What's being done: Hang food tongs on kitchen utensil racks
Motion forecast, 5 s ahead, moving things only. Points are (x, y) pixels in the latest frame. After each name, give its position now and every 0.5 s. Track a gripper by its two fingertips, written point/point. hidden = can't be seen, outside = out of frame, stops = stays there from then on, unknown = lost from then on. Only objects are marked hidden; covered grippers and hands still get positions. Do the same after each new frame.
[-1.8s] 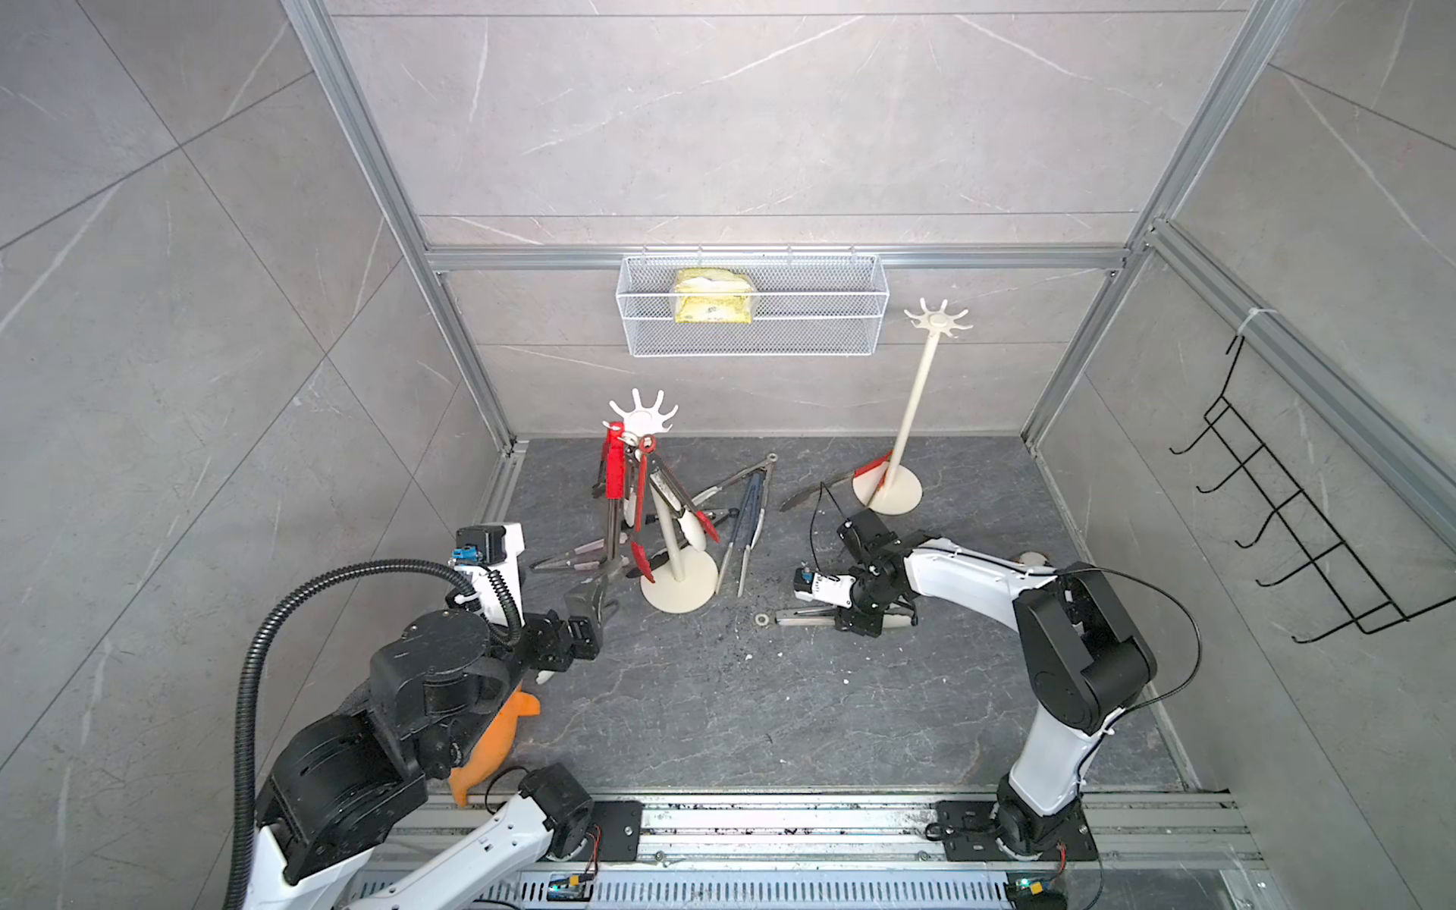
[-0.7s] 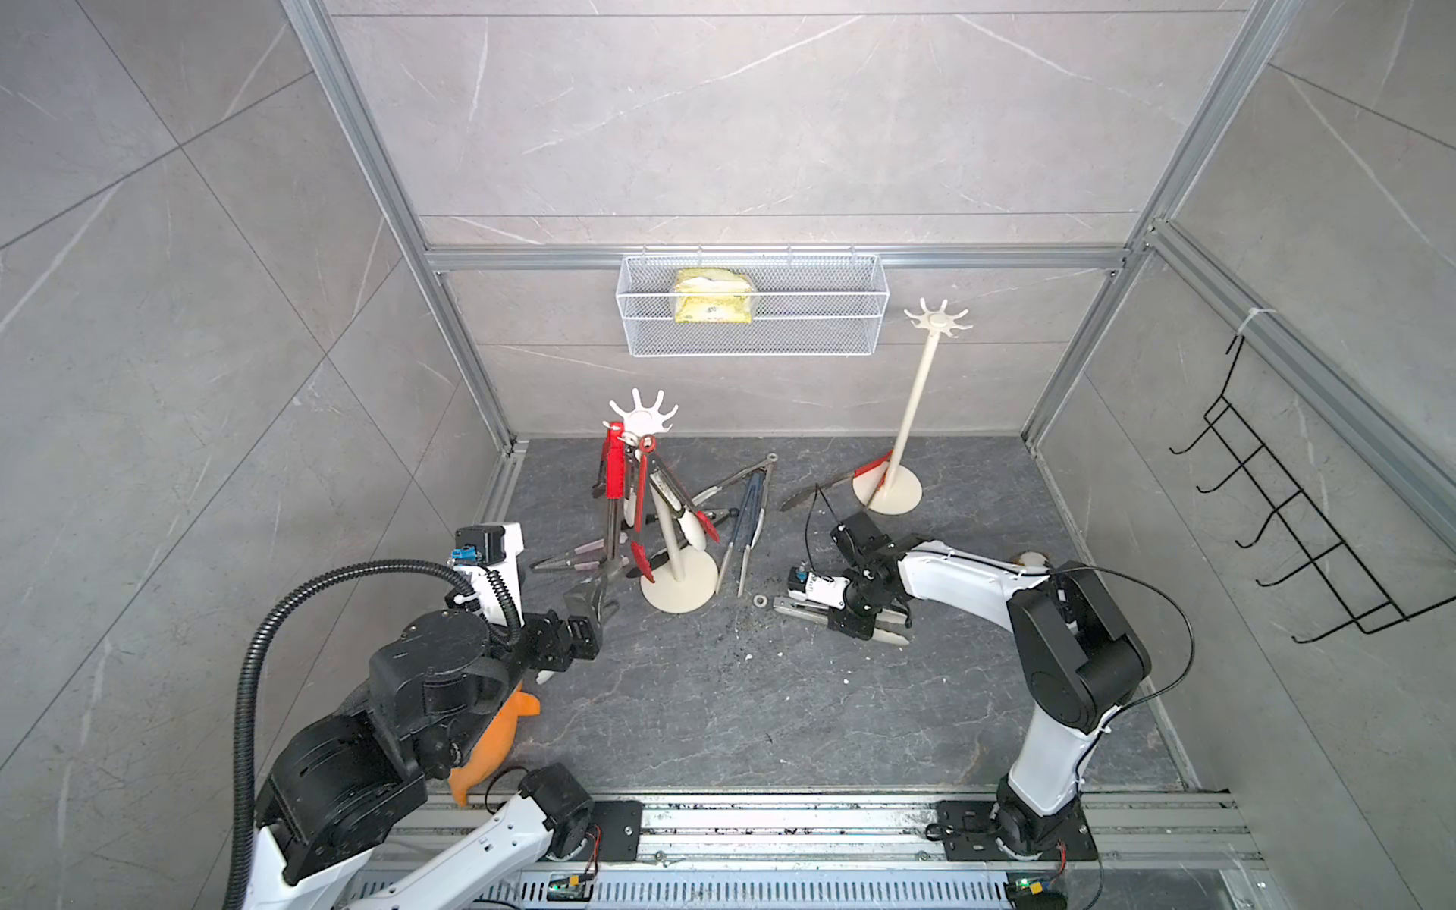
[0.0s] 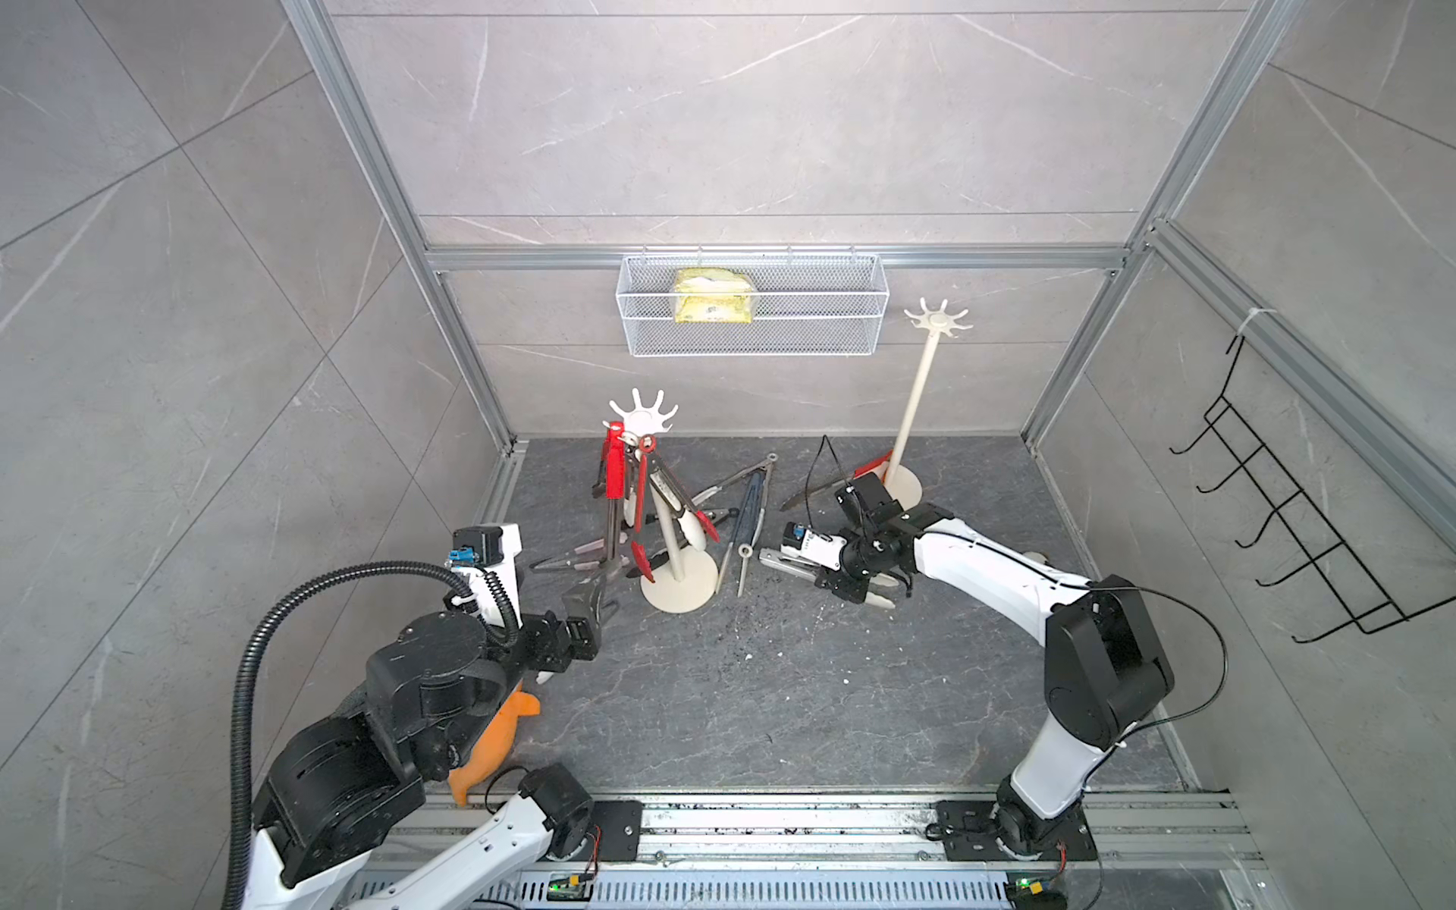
cream-tipped steel tongs with ring: (824, 578) (826, 526) (810, 466) (799, 465) (776, 472) (753, 487) (744, 492) stops
robot's right gripper: (818, 584)/(820, 579) (823, 536)/(825, 531) (810, 478)/(813, 473) (796, 472)/(798, 466) (772, 486)/(774, 480) (751, 503)/(752, 497) (742, 506)/(743, 500) stops

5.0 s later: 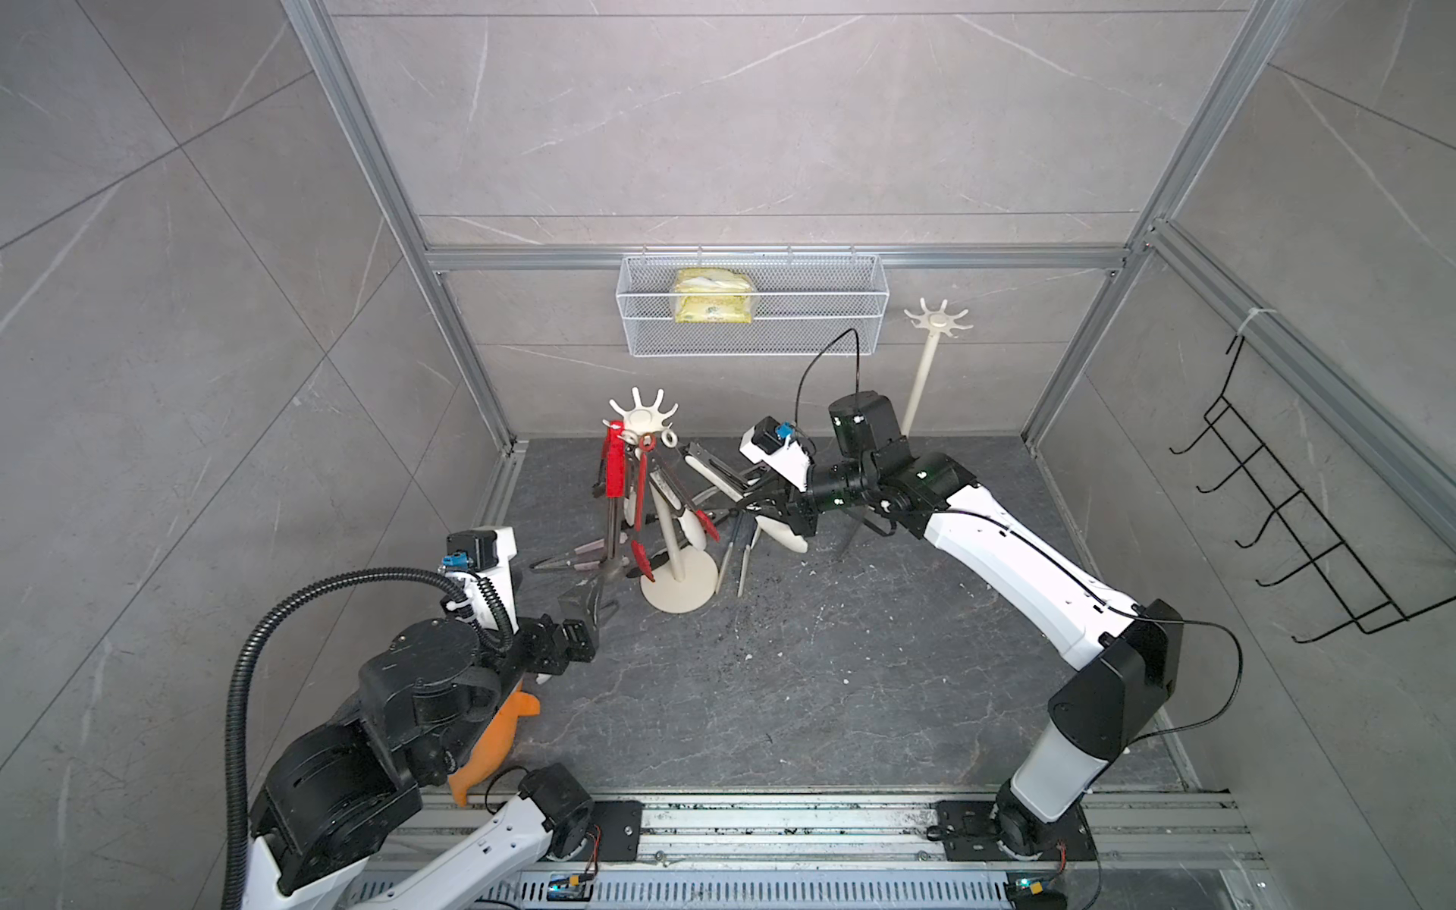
cream-tipped steel tongs with ring: (739, 494) (744, 484) (744, 481) (742, 483) (742, 485) (729, 492) (697, 503) stops
robot's right gripper: (739, 505)/(740, 500) (744, 495)/(745, 489) (740, 491)/(741, 486) (738, 494)/(739, 489) (738, 497)/(740, 492) (739, 498)/(740, 493) (735, 505)/(746, 475) (743, 459)/(771, 434) (772, 478)/(807, 469) (803, 500)/(842, 499) (828, 519)/(862, 521)

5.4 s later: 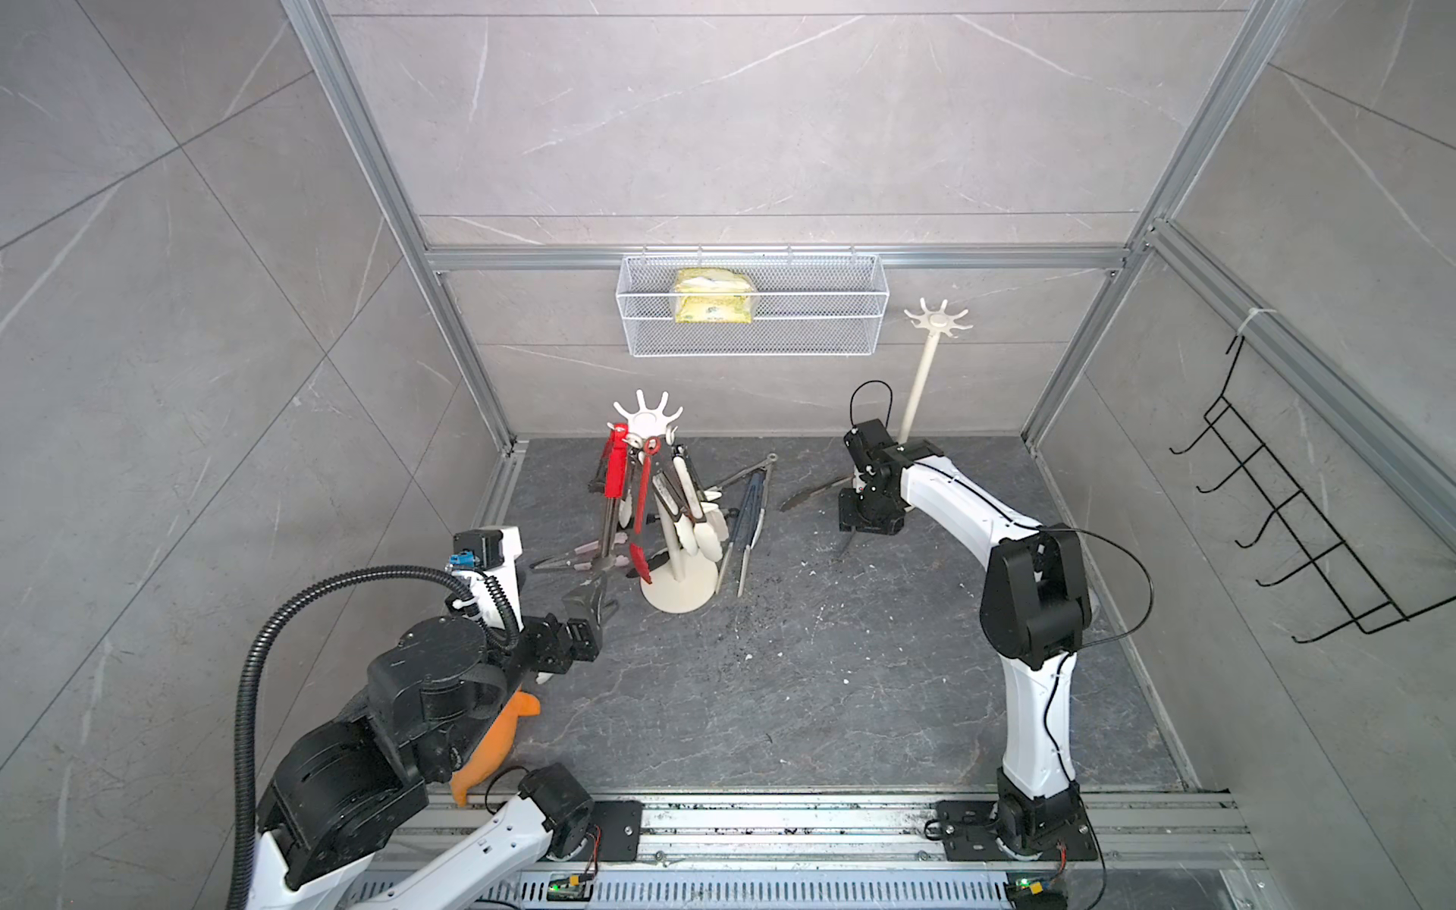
red-handled steel tongs: (849, 494) (849, 494) (849, 494) (849, 494) (843, 496) (835, 500) (824, 491) (811, 475) (797, 458) (786, 458) (775, 463)
robot's right gripper: (844, 527)/(872, 529) (850, 518)/(874, 520) (849, 513)/(870, 514) (855, 517)/(870, 518) (861, 519)/(866, 519) (860, 521)/(862, 521) (858, 516)/(860, 516) (845, 500)/(847, 500) (820, 478)/(822, 477) (807, 470)/(809, 468) (797, 477)/(797, 475)

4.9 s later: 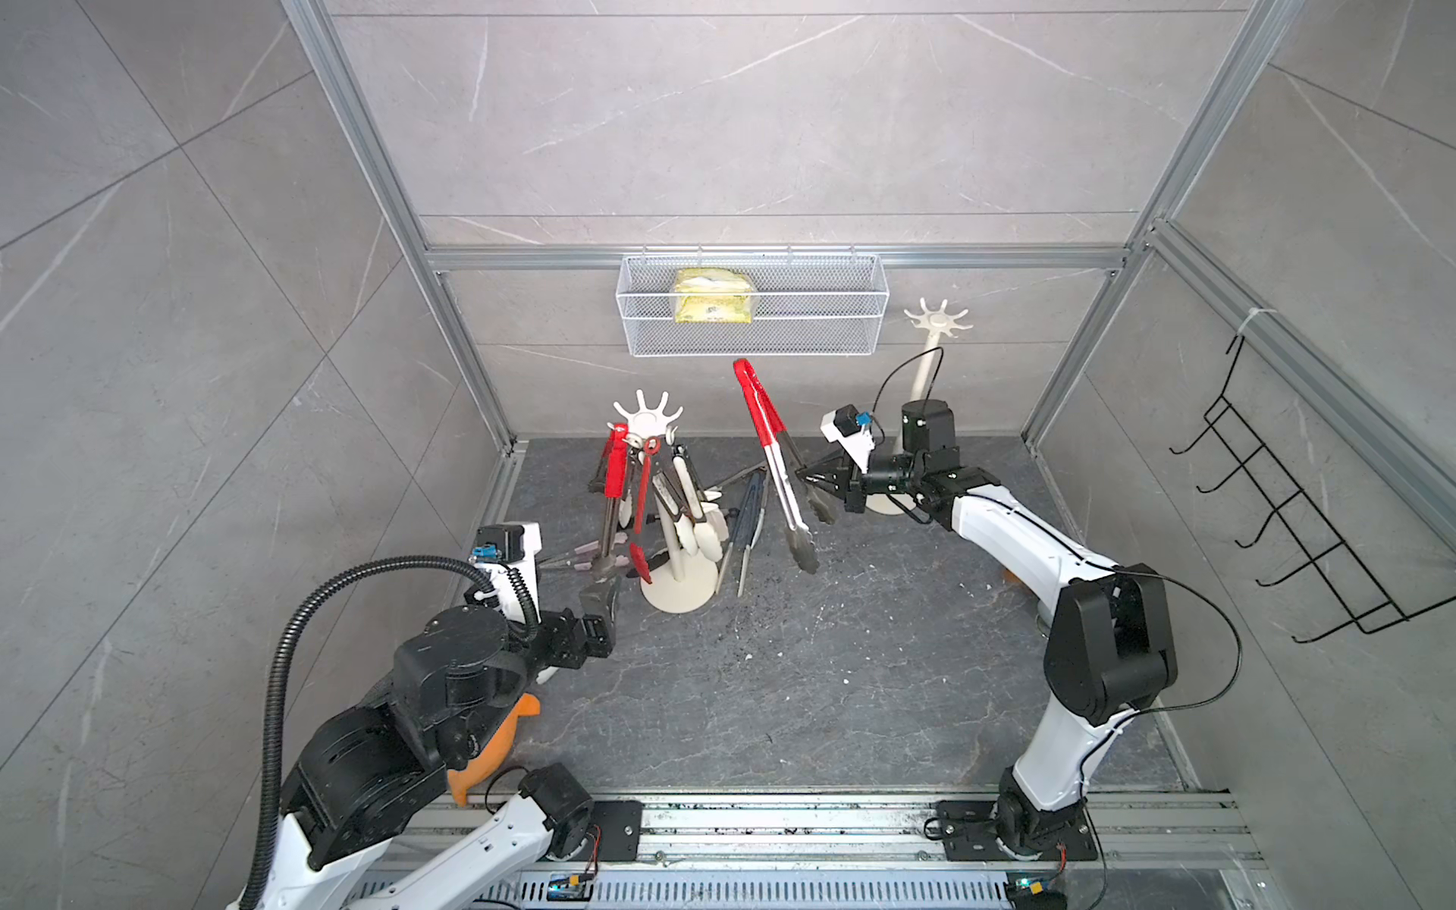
red-handled steel tongs: (778, 462) (765, 469) (750, 476) (739, 481) (733, 485) (733, 491) (733, 494) (712, 480) stops
robot's left gripper: (546, 572)/(620, 576) (556, 569)/(628, 575) (556, 570)/(629, 575) (556, 570)/(629, 575) (556, 570)/(629, 576) (556, 570)/(629, 576) (557, 571)/(629, 576) (554, 572)/(627, 577) (546, 582)/(619, 582) (536, 608)/(608, 597) (524, 645)/(591, 610)
robot's right gripper: (798, 475)/(799, 473) (783, 480)/(783, 478) (764, 483)/(764, 481) (759, 487)/(759, 486) (754, 493)/(754, 491) (753, 499)/(753, 498) (753, 503)/(753, 501) (752, 503)/(755, 478) (764, 452)/(777, 437) (771, 442)/(788, 429) (791, 433)/(810, 415)

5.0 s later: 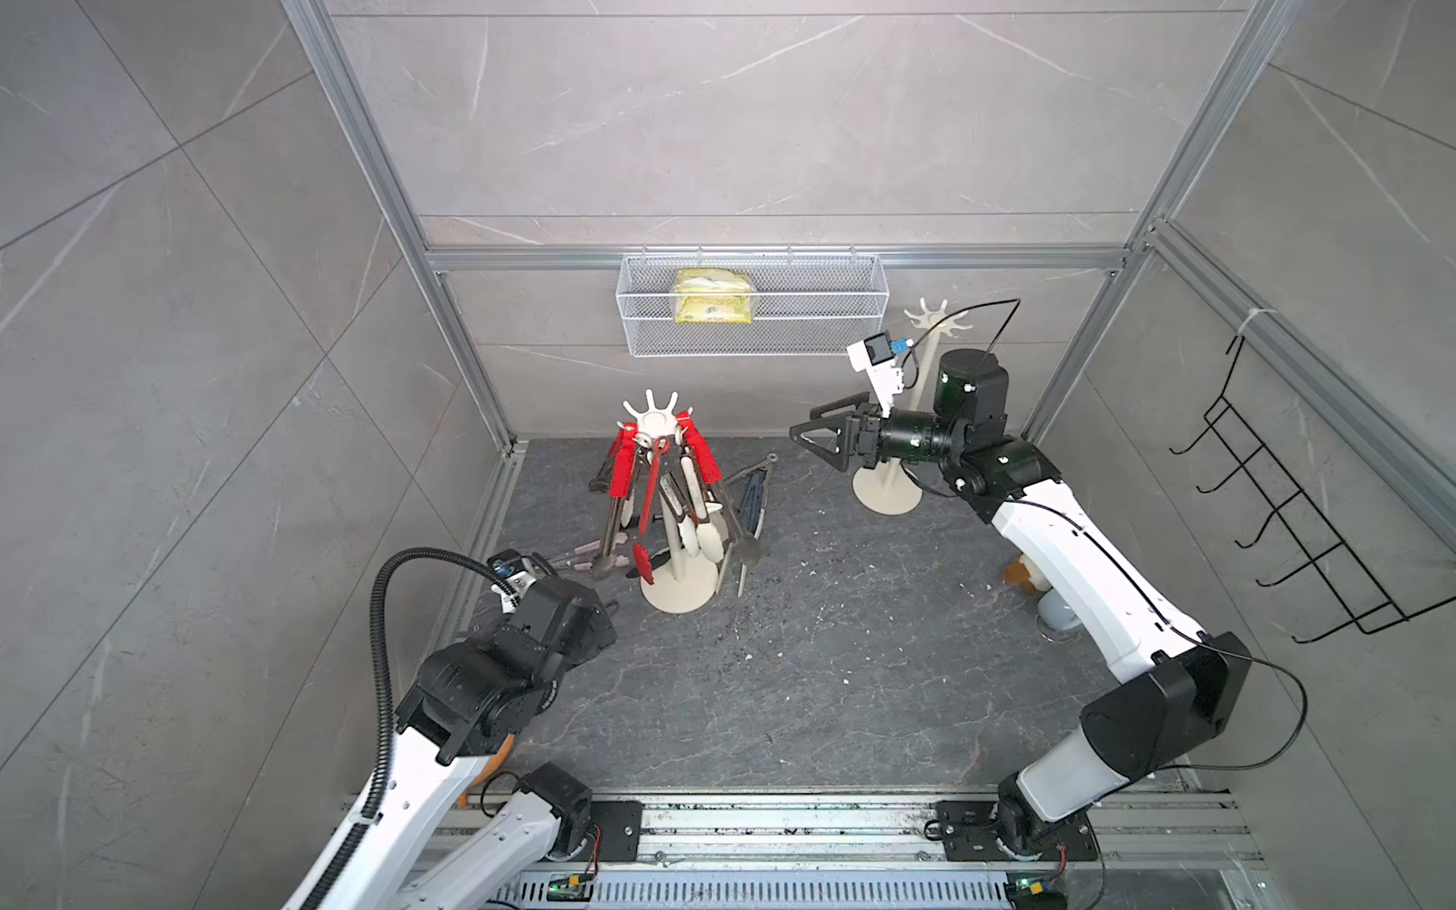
slim white-tipped tongs: (573, 637) (573, 637) (573, 637) (573, 637) (573, 638) (579, 644) (589, 651) (600, 664) (594, 667) (588, 670) (576, 638)
robot's left gripper: (524, 645)/(591, 610) (542, 652)/(594, 608) (550, 665)/(588, 638) (555, 662)/(590, 644) (564, 651)/(592, 639) (581, 650)/(596, 643) (600, 656)/(604, 654) (643, 686)/(646, 685) (628, 704)/(631, 702) (596, 676)/(599, 674) (578, 623)/(581, 622)
robot's right gripper: (791, 433)/(810, 415) (813, 460)/(831, 435) (814, 472)/(832, 446) (815, 479)/(833, 453) (818, 481)/(835, 452) (816, 481)/(833, 453) (815, 481)/(831, 454) (814, 482)/(841, 461) stops

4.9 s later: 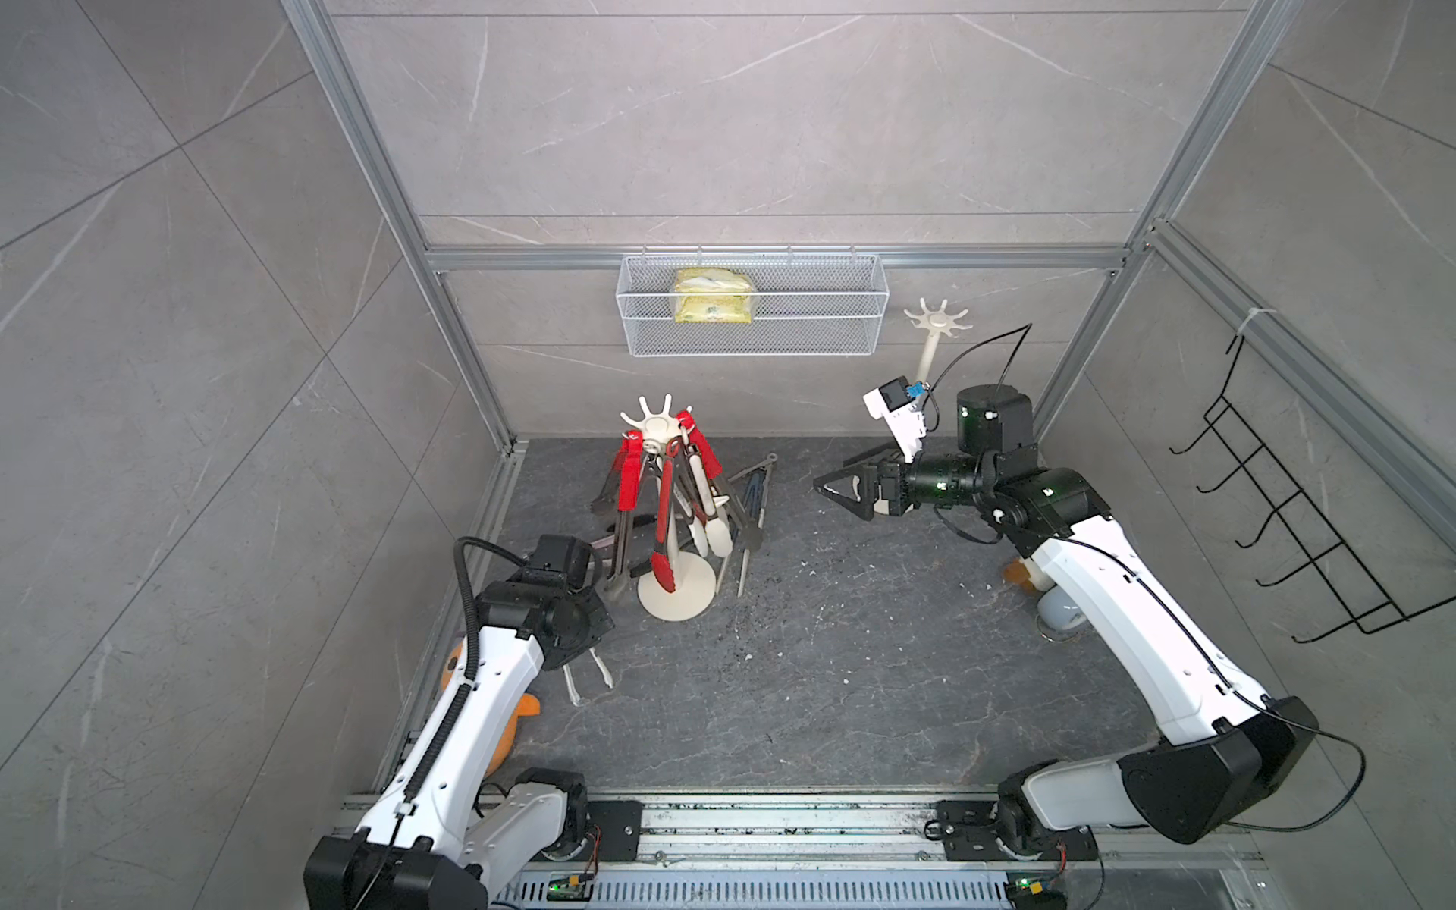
slim white-tipped tongs: (580, 646) (557, 607) (619, 553) (737, 561) (810, 595) (821, 637) (817, 646) (817, 634) (815, 639) (807, 657) (805, 664)
robot's left gripper: (583, 637)/(586, 635) (564, 592)/(568, 590) (630, 536)/(634, 535) (759, 548)/(763, 547) (830, 589)/(834, 589) (837, 643)/(840, 643) (834, 651)/(837, 651) (832, 634)/(836, 634) (834, 634)/(838, 634) (818, 661)/(820, 661) (817, 667)/(820, 667)
robot's right gripper: (815, 485)/(843, 465) (815, 485)/(843, 465) (816, 483)/(846, 465) (830, 482)/(867, 468) (894, 493)/(943, 498) (917, 490)/(963, 502) (904, 450)/(937, 455) (899, 414)/(927, 414) (891, 414)/(912, 411) stops

